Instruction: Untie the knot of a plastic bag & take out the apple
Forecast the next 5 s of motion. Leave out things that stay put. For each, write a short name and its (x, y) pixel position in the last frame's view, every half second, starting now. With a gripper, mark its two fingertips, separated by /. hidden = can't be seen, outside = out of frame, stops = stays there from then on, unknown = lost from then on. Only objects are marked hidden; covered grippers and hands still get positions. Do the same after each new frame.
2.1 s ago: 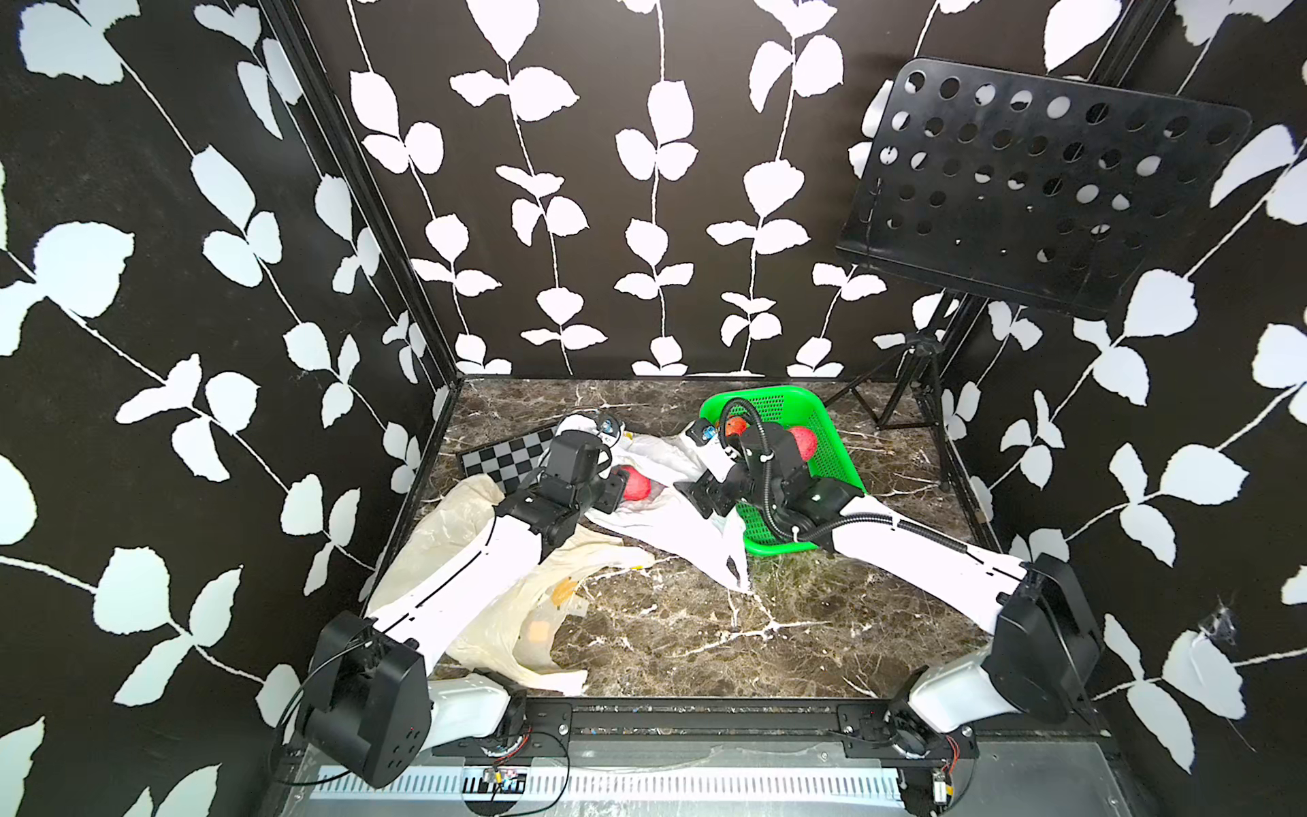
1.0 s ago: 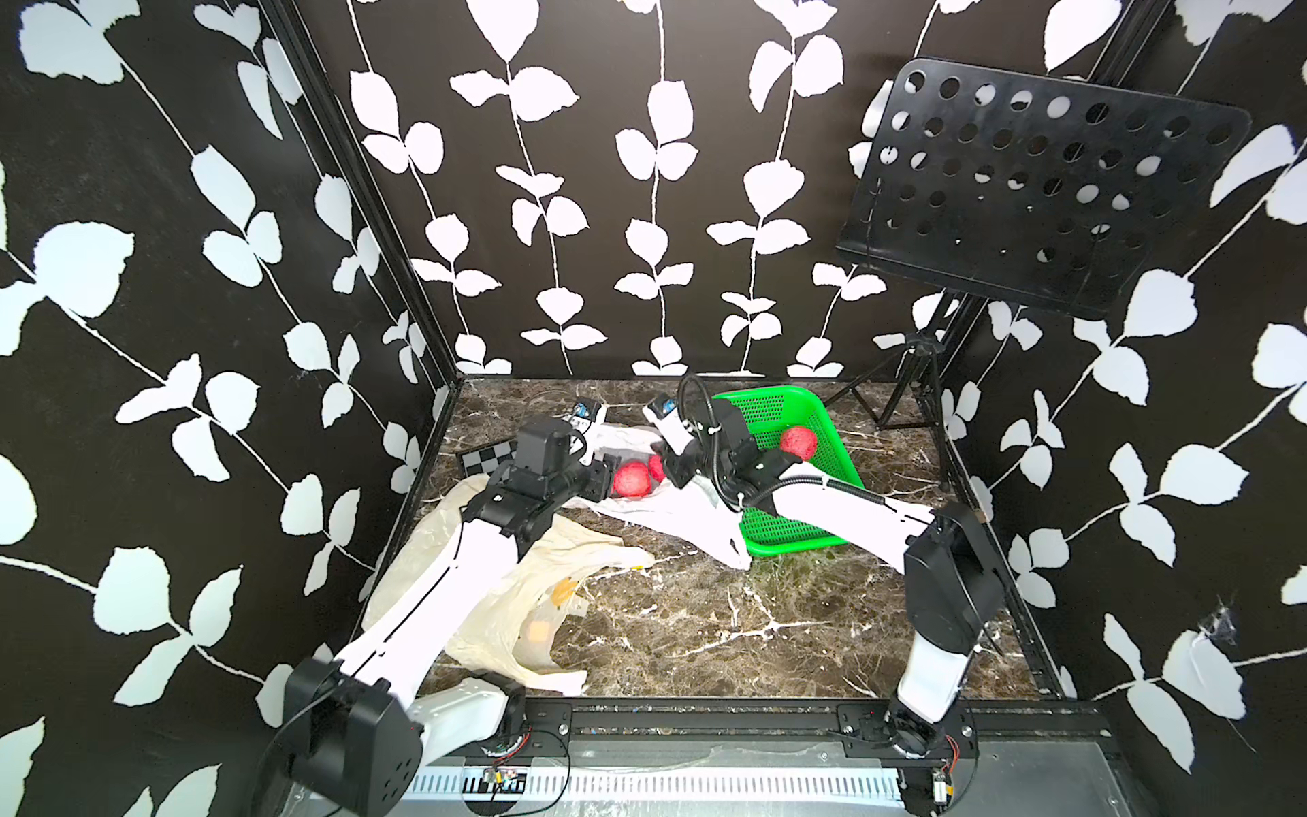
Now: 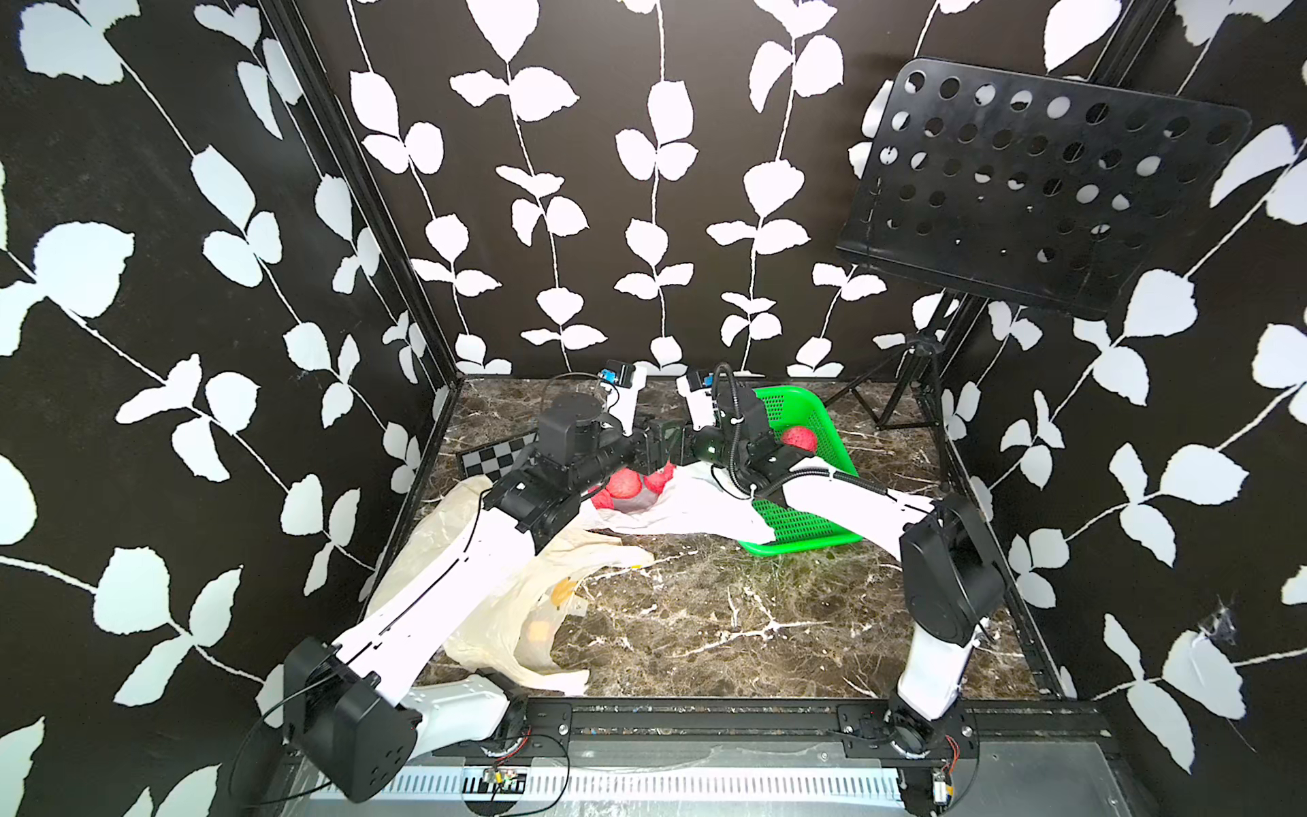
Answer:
red apple: (656, 474) (666, 465) (669, 466) (665, 466) (664, 467) (662, 470) (663, 471) (670, 468) (671, 468) (666, 454) (668, 429)
left gripper: (662, 453)/(664, 437) (660, 489)/(671, 464) (652, 497)/(661, 473) (655, 492)/(664, 469) (659, 485)/(671, 462) (671, 480)/(684, 460) (679, 485)/(692, 464) (675, 500)/(690, 474) (667, 499)/(683, 474) (656, 486)/(675, 463) (653, 462)/(676, 437)
right gripper: (660, 439)/(662, 431) (670, 420)/(674, 414) (669, 436)/(674, 430) (668, 447)/(672, 441) (670, 454)/(675, 448) (677, 454)/(681, 448) (683, 446)/(687, 440) (686, 429)/(690, 423) stops

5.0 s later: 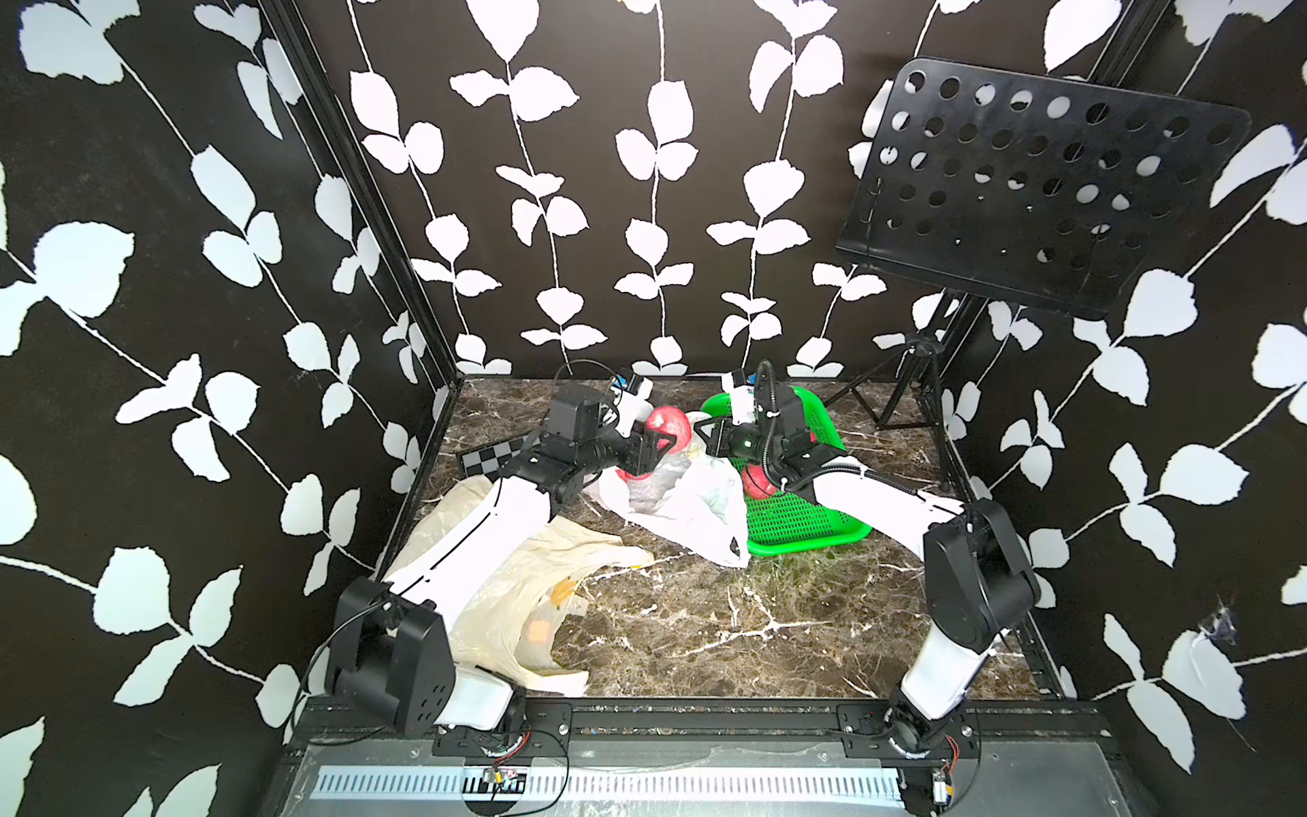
red apple: (668, 429) (686, 359) (749, 413) (756, 438) (754, 449) hidden hidden hidden hidden hidden hidden
red apple: (635, 470) (637, 478) (639, 476) (640, 474) (641, 470) hidden hidden hidden hidden (645, 466) (663, 449)
left gripper: (653, 462)/(676, 437) (676, 390)/(696, 366) (739, 425)/(758, 411) (706, 425)/(724, 407) (655, 439)/(667, 418) (658, 500)/(678, 476) (656, 490)/(675, 466) (668, 477)/(688, 457) (666, 475)/(685, 455) (651, 480)/(674, 455) (653, 478)/(678, 455)
right gripper: (694, 427)/(698, 421) (696, 468)/(700, 462) (692, 464)/(696, 458) (695, 454)/(699, 448) (700, 434)/(705, 428) (700, 425)/(705, 419) (696, 429)/(700, 423) stops

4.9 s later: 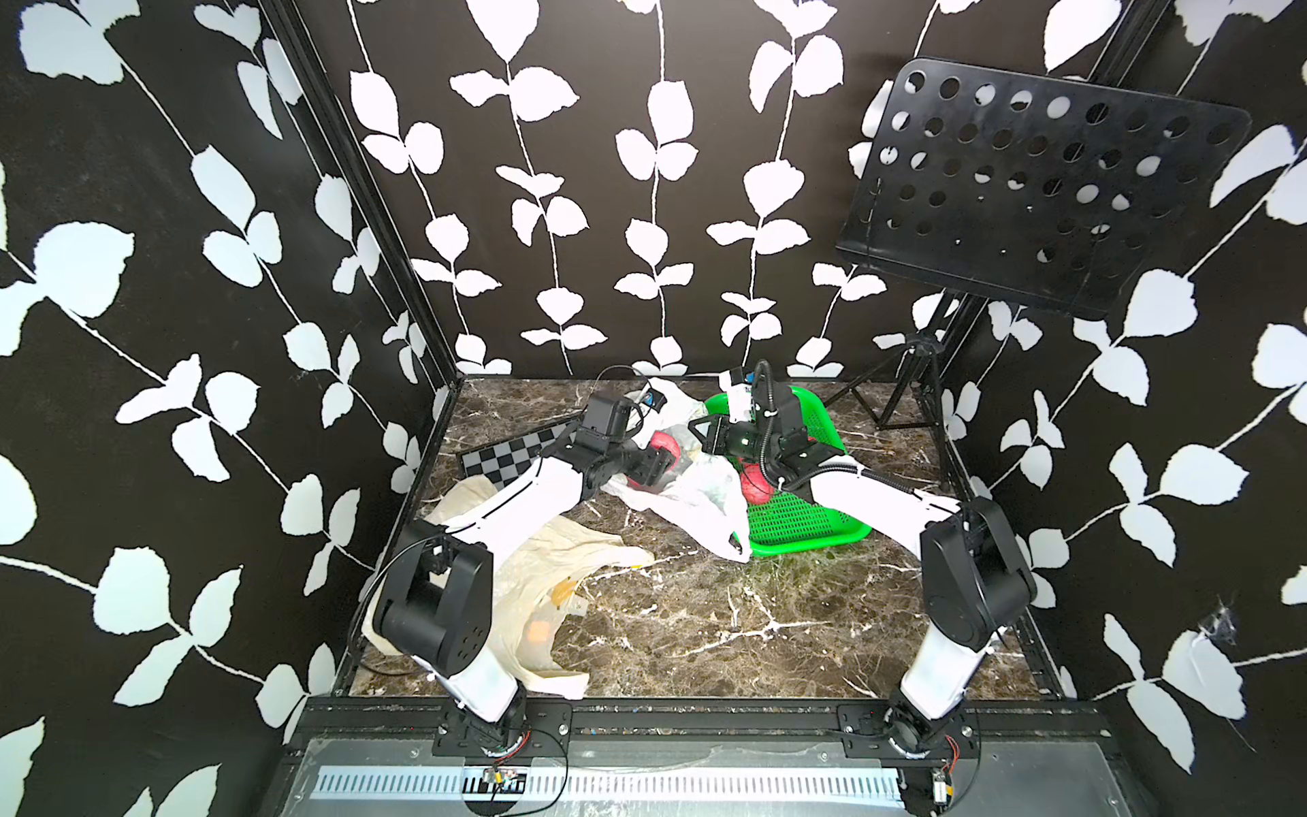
white plastic bag: (680, 472) (677, 479) (668, 441) (653, 426) (653, 429) (658, 437) (669, 453) (670, 465) (662, 474) (662, 462) (666, 460)
red apple: (662, 449) (668, 448) (694, 461) (755, 499) (771, 511) (795, 516) (814, 515) stops
red apple: (639, 476) hidden hidden (642, 447) (644, 446) (645, 445) hidden hidden (653, 451) (660, 449) hidden
left gripper: (651, 478)/(676, 455) (658, 480)/(686, 455) (677, 498)/(711, 472) (734, 532)/(769, 512) (751, 539)/(783, 519) (745, 528)/(776, 503) (696, 500)/(724, 471) (656, 490)/(676, 461) (641, 478)/(660, 449) (662, 466)/(678, 439) (672, 470)/(688, 447)
right gripper: (688, 425)/(692, 419) (690, 430)/(694, 424) (677, 403)/(681, 397) (683, 397)/(687, 391) (685, 399)/(689, 393) (696, 402)/(700, 396) (707, 408)/(712, 402) (696, 423)/(700, 417) (680, 443)/(684, 437) stops

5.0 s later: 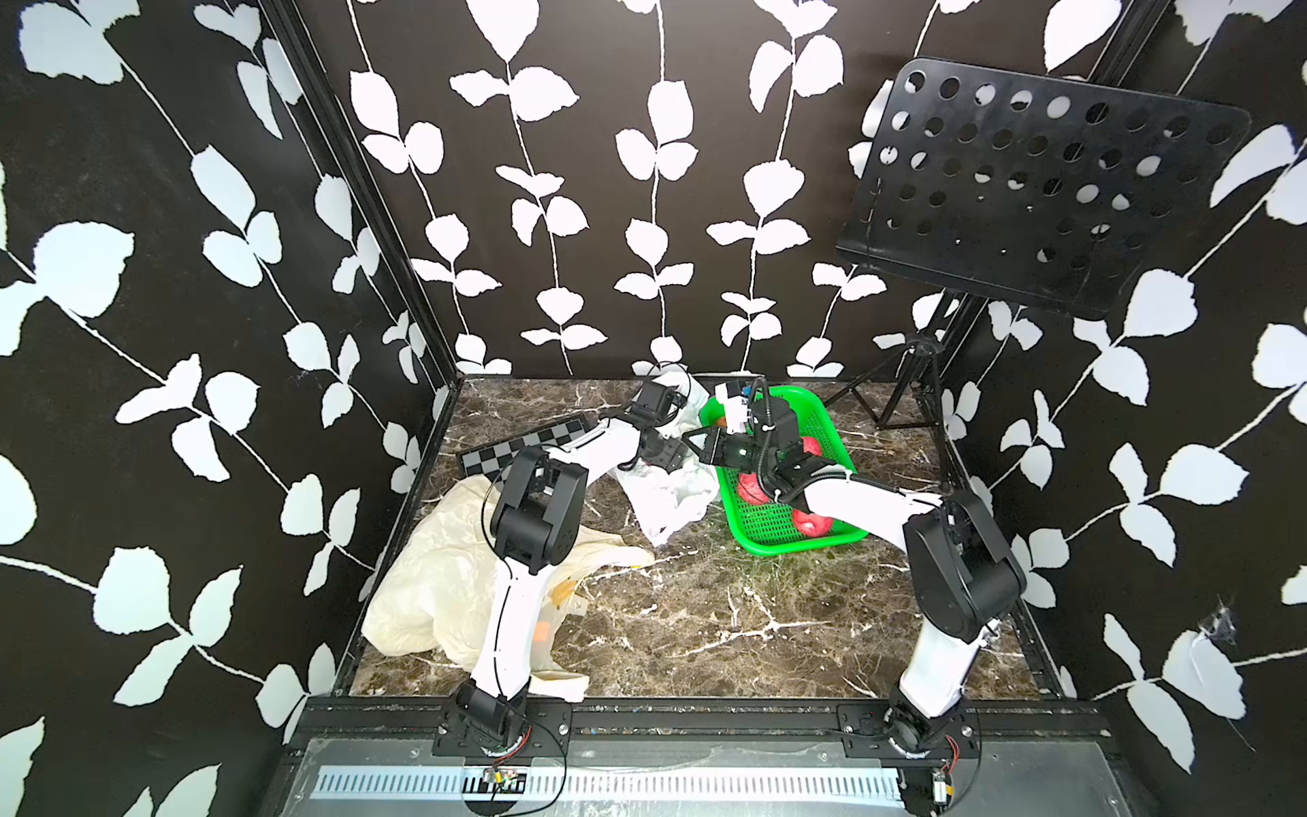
red apple: hidden hidden (669, 454) (675, 429) (669, 410) (676, 402) (649, 400) (651, 431) (660, 434) (662, 448) (677, 495)
left gripper: (672, 470)/(688, 447) (667, 479)/(687, 456) (667, 481)/(688, 455) (673, 458)/(696, 427) (667, 441)/(695, 405) (667, 431)/(699, 394) (637, 431)/(671, 394) (645, 462)/(677, 433) (653, 471)/(687, 438) (655, 483)/(688, 453) (671, 526)/(699, 505)
right gripper: (682, 435)/(686, 429) (687, 430)/(691, 424) (690, 428)/(694, 422) (691, 434)/(695, 428) (694, 442)/(698, 436) (709, 442)/(713, 435) (718, 438)/(722, 432) (717, 403)/(721, 397) (704, 417)/(708, 411) (709, 429)/(713, 423) (709, 436)/(713, 430)

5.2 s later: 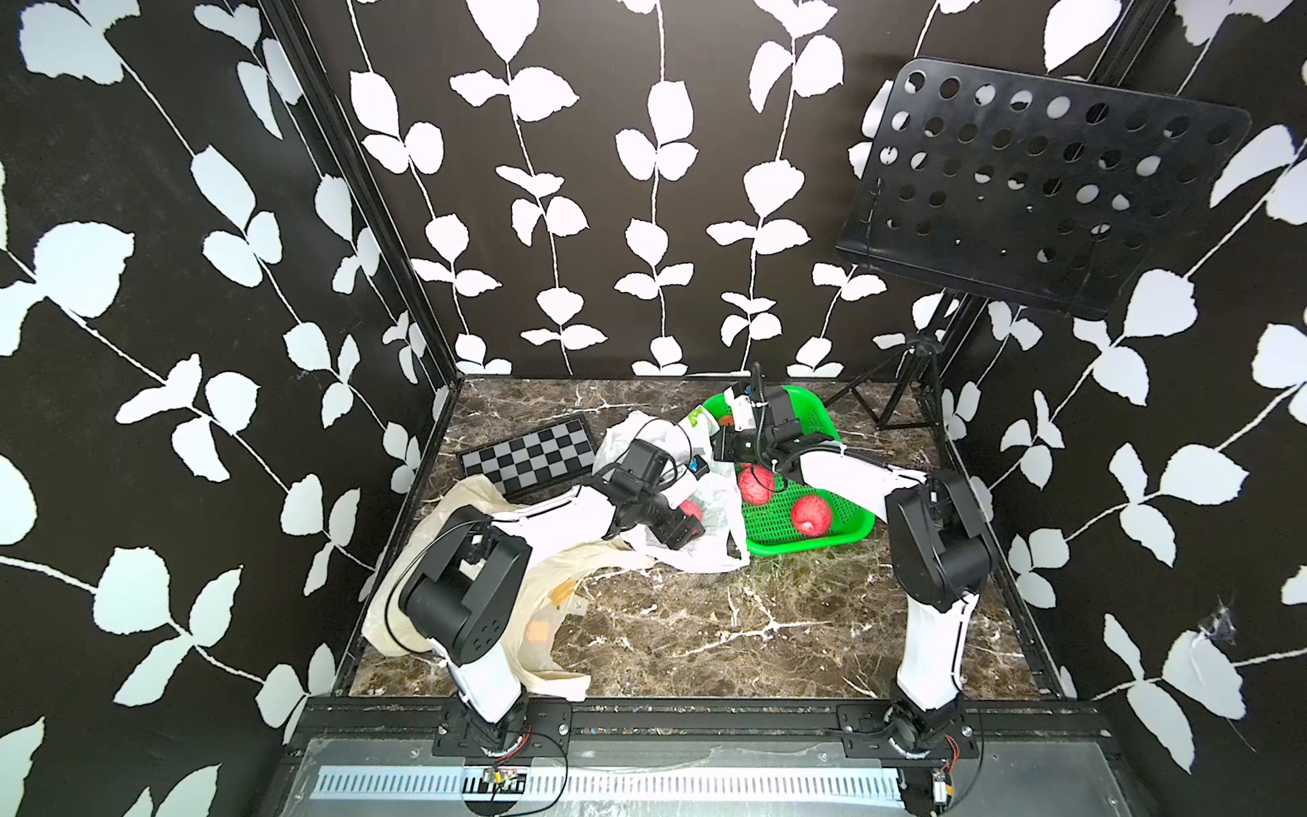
white plastic bag: (672, 492) (671, 493) (670, 493) (670, 494) (670, 494) (668, 494) (660, 487) (651, 480) (647, 478) (647, 480) (645, 496)
red apple: (684, 517) (681, 528) (680, 534) (680, 535) (679, 535) (677, 533) (717, 521) (761, 511) (778, 523) stops
left gripper: (678, 545)/(705, 529) (677, 546)/(707, 527) (677, 544)/(711, 522) (682, 556)/(721, 534) (680, 558)/(716, 539) (672, 561)/(700, 537) (704, 554)/(736, 530) (741, 546)/(779, 524) (760, 551)/(794, 531) (747, 556)/(786, 533) (702, 529)/(729, 507)
right gripper: (709, 439)/(713, 433) (708, 440)/(712, 434) (707, 441)/(711, 435) (709, 439)/(713, 433) (708, 439)/(712, 433) (707, 441)/(711, 435) (698, 433)/(702, 427) (690, 426)/(694, 420) (688, 431)/(692, 425) (690, 435)/(696, 427) (683, 455)/(693, 443)

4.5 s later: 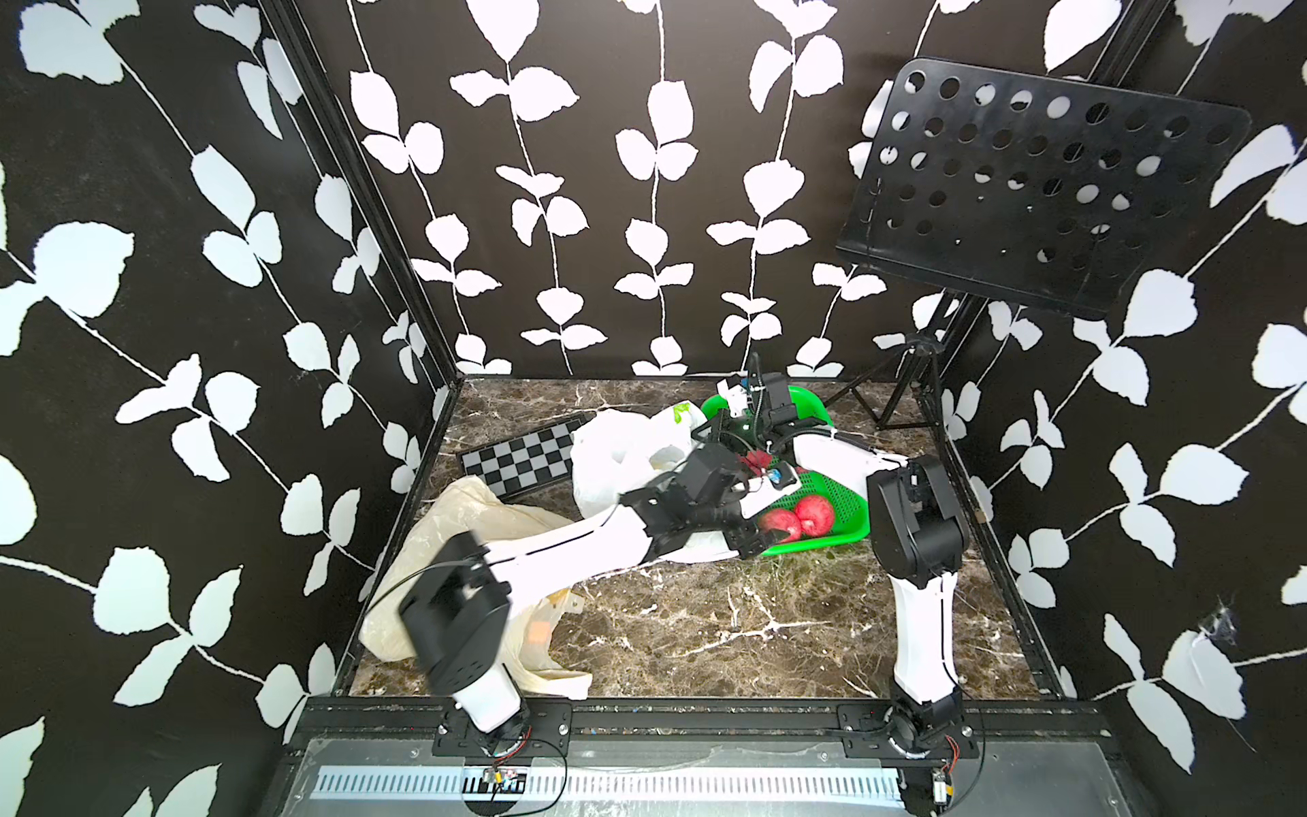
white plastic bag: (647, 480) (645, 497) (643, 514) (643, 517) (646, 503) stops
left gripper: (747, 556)/(786, 533) (699, 527)/(725, 505) (651, 499)/(664, 477) (603, 489)/(611, 465) (549, 501)/(560, 475) (533, 506)/(547, 482) (524, 504)/(545, 488) stops
right gripper: (690, 435)/(696, 427) (682, 456)/(692, 444) (674, 477)/(688, 461) (716, 490)/(730, 470) (830, 495)/(841, 471) (879, 499)/(888, 476) (856, 498)/(865, 475) (845, 497)/(855, 475) stops

